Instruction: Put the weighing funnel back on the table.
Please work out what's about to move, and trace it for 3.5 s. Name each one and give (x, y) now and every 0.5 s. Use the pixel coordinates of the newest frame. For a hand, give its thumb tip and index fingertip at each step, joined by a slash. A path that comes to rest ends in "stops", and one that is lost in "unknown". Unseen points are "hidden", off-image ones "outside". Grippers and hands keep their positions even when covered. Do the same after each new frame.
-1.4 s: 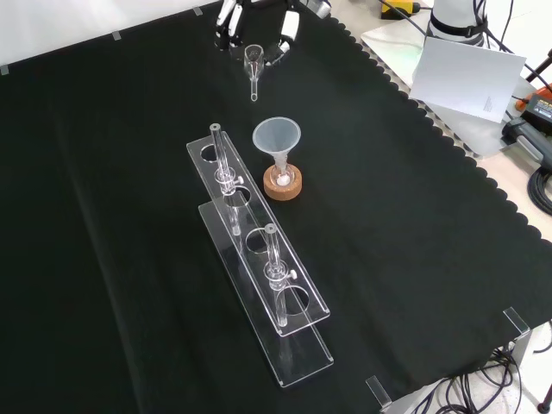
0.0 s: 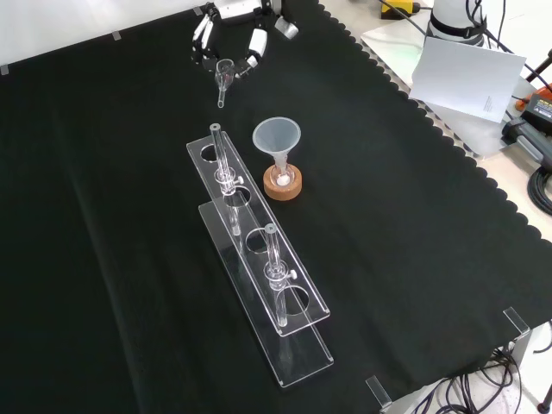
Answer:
glass weighing funnel: (224, 79) (211, 90) (208, 116) (211, 131) (211, 139) (212, 145) (212, 150) (213, 154)
robot hand: (236, 75)/(213, 67) (223, 85)/(201, 78) (218, 111)/(197, 105) (223, 126)/(201, 121) (223, 133)/(201, 130) (224, 136)/(197, 134) (225, 139)/(194, 136) (227, 141)/(191, 138)

